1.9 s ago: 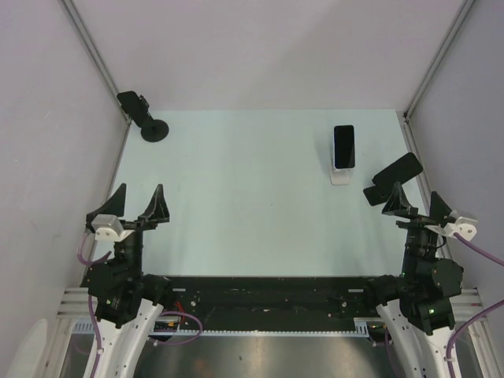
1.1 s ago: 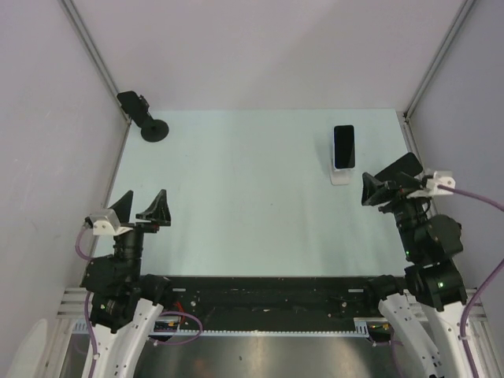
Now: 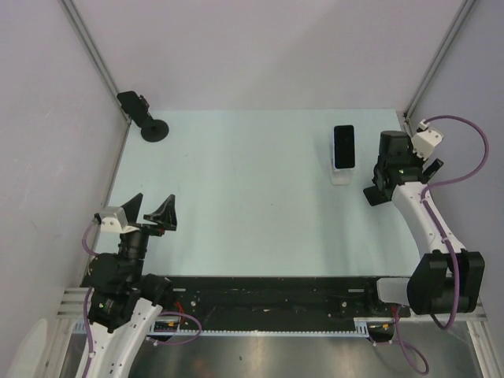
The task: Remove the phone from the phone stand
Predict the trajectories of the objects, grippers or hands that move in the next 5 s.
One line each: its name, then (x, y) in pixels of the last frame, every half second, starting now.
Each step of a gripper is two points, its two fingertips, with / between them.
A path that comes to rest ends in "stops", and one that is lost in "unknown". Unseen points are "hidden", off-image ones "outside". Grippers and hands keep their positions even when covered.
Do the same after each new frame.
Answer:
black phone: hidden hidden hidden hidden (380, 154) (359, 157) (326, 178) (303, 205) (297, 206) (292, 204) (265, 193)
robot's left gripper: (142, 193)/(172, 194) (143, 193)/(172, 194) (143, 193)/(173, 194) (143, 193)/(173, 194) (143, 193)/(173, 194) (156, 190)/(185, 195) (226, 198)/(246, 209) (270, 204)/(287, 223) (279, 207)/(293, 223) (286, 217)/(287, 218) (257, 206)/(258, 207)
robot's right gripper: (401, 158)/(425, 176) (403, 154)/(425, 172) (405, 155)/(424, 174) (407, 157)/(422, 174) (403, 145)/(422, 162) (364, 136)/(388, 148) (324, 159)/(348, 164) (299, 187)/(320, 189) (292, 190)/(312, 190) (292, 188)/(311, 189) (307, 182)/(330, 183)

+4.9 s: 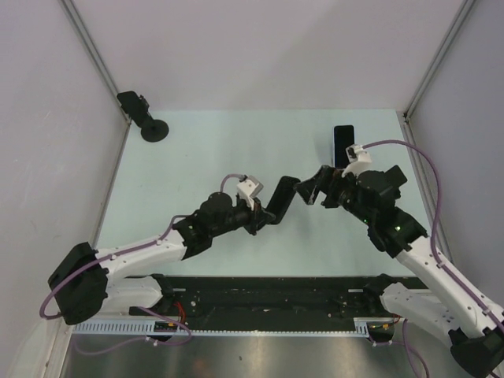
black phone: (281, 200) (219, 173) (198, 157) (195, 160) (192, 164) stops
robot's left gripper: (273, 213)/(274, 215) (218, 189)/(219, 188) (198, 170)/(199, 169) (193, 173)/(194, 172) (188, 175)/(192, 173) (178, 176)/(191, 169) (167, 174)/(187, 166) (172, 139)/(199, 140) (164, 178)/(193, 181) (173, 185)/(201, 192) (175, 185)/(204, 194)
robot's right gripper: (296, 185)/(319, 185) (337, 184)/(365, 185) (354, 191)/(385, 194) (358, 190)/(389, 195) (358, 190)/(388, 195) (357, 190)/(387, 195) (358, 190)/(388, 195) (350, 192)/(381, 196) (353, 185)/(382, 194) (383, 179)/(407, 195) (390, 162)/(409, 180)

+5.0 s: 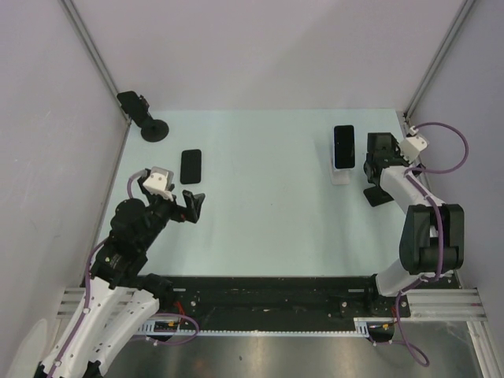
black folding phone stand: (385, 186) (385, 185) (382, 167) (386, 156) (383, 161) stops
robot's right gripper: (390, 162)/(409, 180) (392, 167)/(406, 181) (379, 146)/(398, 151) (380, 143)/(398, 139) (378, 149)/(395, 146) (380, 146)/(404, 145) (385, 104)/(414, 105) (345, 119)/(372, 121) (332, 136)/(358, 136) (332, 138)/(357, 138) (333, 139)/(353, 139)

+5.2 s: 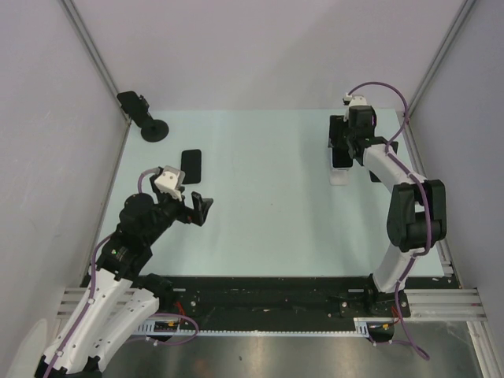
phone with light blue case: (342, 146) (341, 132) (320, 169) (314, 191) (316, 194) (316, 194) (298, 190) (268, 178) (238, 167) (222, 163) (219, 166)
robot's left gripper: (186, 188)/(212, 199) (188, 188)/(214, 200) (214, 196)/(236, 208) (264, 204)/(284, 218) (290, 202)/(307, 213) (304, 210)/(305, 211) (289, 206)/(290, 206) (244, 183)/(245, 183) (225, 174)/(226, 174) (220, 174)/(222, 173) (210, 179)/(221, 174)
robot's right gripper: (332, 138)/(353, 137) (331, 120)/(354, 120) (310, 161)/(332, 163) (305, 179)/(324, 183) (308, 181)/(326, 185) (308, 182)/(325, 186) (314, 175)/(337, 178) (308, 191)/(332, 187) stops

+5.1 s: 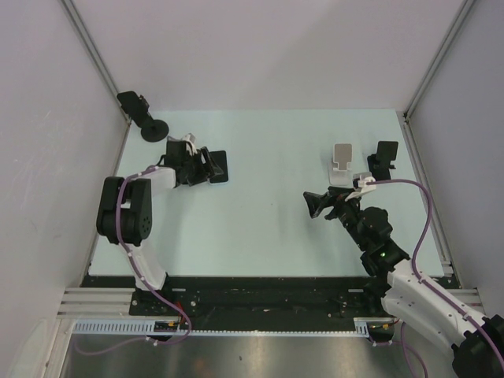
robot's left gripper: (207, 179)/(222, 171) (206, 174)/(229, 170) (209, 178)/(233, 176) (210, 180)/(230, 179) (207, 178)/(226, 177) (207, 177)/(226, 176) (206, 177)/(226, 176) (205, 173)/(229, 172) (182, 152)/(210, 150) (157, 179)/(187, 181) (158, 185)/(188, 187)
robot's right gripper: (305, 192)/(329, 186) (305, 192)/(328, 187) (305, 193)/(328, 187) (305, 193)/(328, 187) (304, 193)/(328, 188) (304, 193)/(327, 187) (304, 193)/(327, 187) (306, 192)/(329, 187) (329, 167)/(356, 169) (331, 152)/(358, 153) (331, 150)/(356, 151)

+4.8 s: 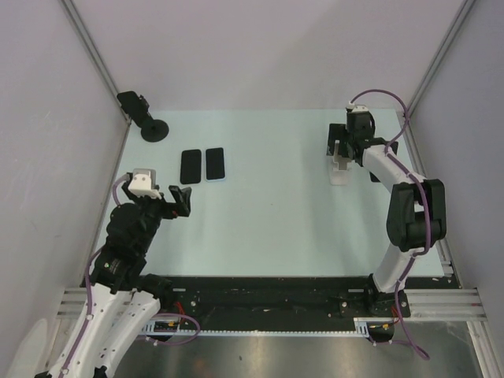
white phone stand: (340, 165) (340, 165) (351, 165) (357, 163) stops
robot's left gripper: (159, 186)/(189, 187) (159, 186)/(189, 187) (159, 186)/(189, 187) (158, 186)/(188, 187) (158, 186)/(188, 187) (158, 186)/(188, 187) (159, 186)/(189, 188) (160, 187)/(189, 187) (148, 160)/(177, 152) (125, 134)/(148, 120) (118, 102)/(141, 95)
robot's right gripper: (332, 149)/(358, 151) (338, 150)/(353, 150) (347, 150)/(365, 150) (354, 149)/(371, 149) (354, 146)/(372, 146) (354, 147)/(372, 147) (350, 138)/(376, 138) (359, 120)/(390, 124) (339, 180)/(366, 181) (325, 190)/(350, 187) (313, 197)/(335, 190)

